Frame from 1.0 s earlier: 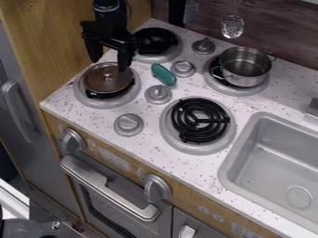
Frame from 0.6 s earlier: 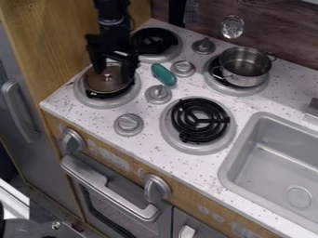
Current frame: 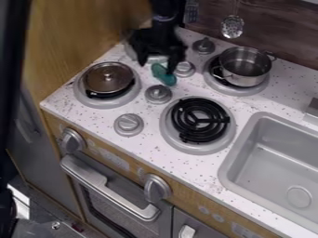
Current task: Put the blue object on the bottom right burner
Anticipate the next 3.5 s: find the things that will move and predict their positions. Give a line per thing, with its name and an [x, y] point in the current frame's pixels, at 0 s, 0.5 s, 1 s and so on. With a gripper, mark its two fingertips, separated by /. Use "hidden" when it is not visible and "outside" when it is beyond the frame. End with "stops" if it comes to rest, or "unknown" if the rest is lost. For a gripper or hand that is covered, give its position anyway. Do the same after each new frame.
teal toy cucumber: [163, 75] [163, 75] [163, 75] [163, 76] [168, 85] [174, 97] [182, 108] [192, 119]
black robot gripper: [142, 65]/[169, 74] [153, 65]/[181, 71] [150, 78]/[177, 82] [154, 84]/[173, 87] [160, 94]/[176, 97] [165, 105]/[182, 109] [171, 115]/[189, 122] [175, 125]/[200, 136]

